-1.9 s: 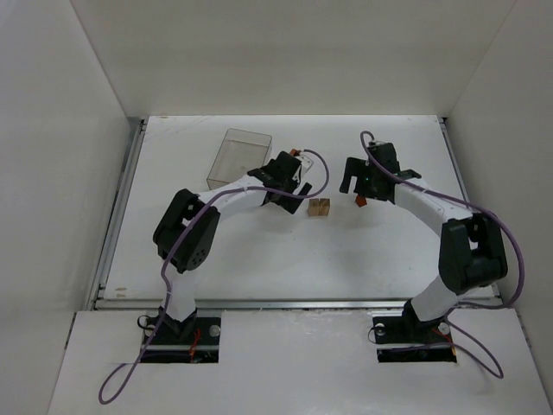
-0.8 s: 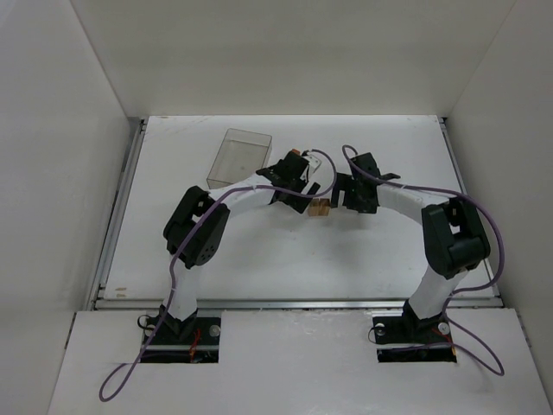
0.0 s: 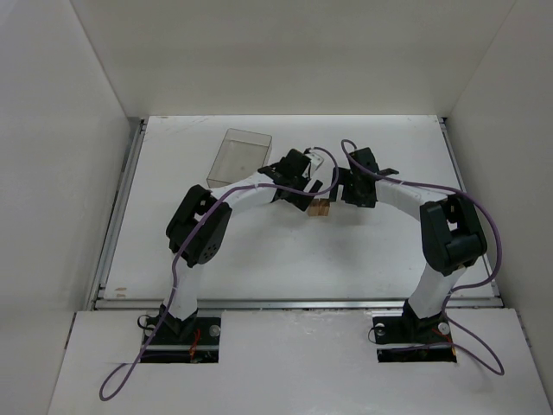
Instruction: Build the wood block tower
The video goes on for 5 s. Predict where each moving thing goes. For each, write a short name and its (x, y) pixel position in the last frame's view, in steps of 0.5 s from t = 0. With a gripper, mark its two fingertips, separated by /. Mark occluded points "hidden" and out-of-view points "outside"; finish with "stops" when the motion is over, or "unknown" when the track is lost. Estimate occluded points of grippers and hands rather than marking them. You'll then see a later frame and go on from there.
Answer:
robot's left gripper: (282, 187)/(304, 203) (283, 187)/(305, 203) (284, 186)/(306, 202) (286, 182)/(308, 198) (275, 183)/(298, 197) (281, 198)/(302, 214) (283, 196)/(304, 212) (282, 195)/(303, 211) (283, 190)/(304, 205) (284, 187)/(306, 203) (275, 183)/(297, 198)

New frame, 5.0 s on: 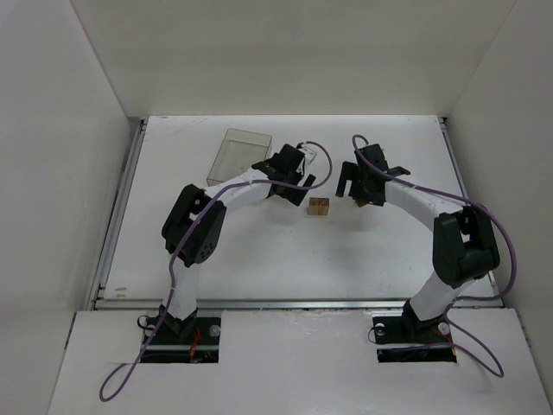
orange arch block: hidden (292, 158) hidden hidden hidden (338, 177) (328, 189) (326, 195) (321, 198) stops
robot's left gripper: (275, 183)/(297, 198) (285, 139)/(307, 151) (282, 153)/(303, 164) (284, 156)/(294, 161) (289, 161)/(294, 165) (329, 165)/(331, 173) (323, 190)/(324, 197) (321, 195)/(323, 202) (316, 197)/(318, 204) stops
robot's right gripper: (340, 194)/(367, 200) (345, 163)/(372, 168) (344, 169)/(371, 172) (344, 165)/(372, 168) (346, 170)/(373, 173) (373, 173)/(401, 181) (377, 176)/(403, 185) stops

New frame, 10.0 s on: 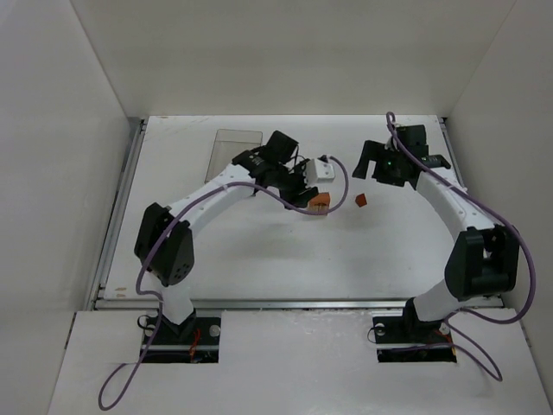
robot's left gripper: (304, 191)/(307, 205) (290, 201)/(298, 210) (295, 193)/(304, 201) (298, 188)/(307, 196) (298, 189)/(307, 196) (298, 190)/(307, 197) (297, 193)/(305, 201) (297, 195)/(306, 202) (298, 194)/(307, 201) stops
robot's right gripper: (354, 174)/(379, 180) (339, 186)/(363, 191) (338, 192)/(362, 197) (336, 196)/(360, 201) (335, 196)/(359, 201) (335, 197)/(359, 202) (335, 199)/(360, 204) stops

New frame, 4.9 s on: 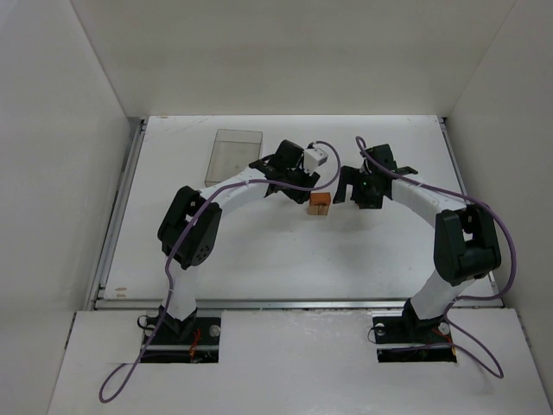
robot's left gripper: (300, 191)/(308, 198) (300, 191)/(308, 198) (300, 191)/(308, 198) (299, 193)/(307, 200) (302, 196)/(309, 202) (301, 196)/(308, 202) (301, 196)/(308, 202) (295, 192)/(303, 198) (278, 188)/(287, 194) (271, 187)/(280, 193) (269, 185)/(279, 191)
robot's right gripper: (334, 202)/(358, 207) (332, 202)/(356, 207) (331, 203)/(355, 207) (332, 200)/(357, 204) (332, 197)/(356, 202) (332, 197)/(356, 201) (331, 197)/(356, 201) (340, 191)/(366, 195) (349, 197)/(375, 198) (354, 204)/(373, 202) (359, 203)/(376, 200)

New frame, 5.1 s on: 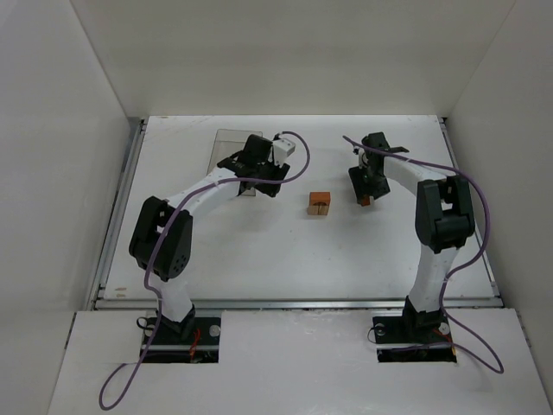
small red-brown wedge block: (365, 201) (361, 202) (363, 202) (363, 202) (363, 202) (363, 202) (361, 202) (358, 202) (359, 196) hidden (328, 149)
robot's left gripper: (269, 183)/(279, 190) (269, 182)/(278, 189) (268, 184)/(278, 190) (265, 182)/(274, 189) (261, 181)/(271, 188) (260, 180)/(270, 187) (260, 182)/(270, 188) (260, 181)/(271, 187) (260, 181)/(271, 187) (264, 181)/(273, 189) (283, 135)/(289, 162)
robot's right gripper: (359, 202)/(374, 198) (357, 195)/(361, 194) (352, 195)/(369, 189) (366, 189)/(390, 200) (363, 190)/(374, 196) (358, 193)/(368, 197) (359, 201)/(365, 203) (357, 201)/(362, 201) (359, 193)/(362, 194) (354, 161)/(357, 161) (326, 148)/(328, 147)

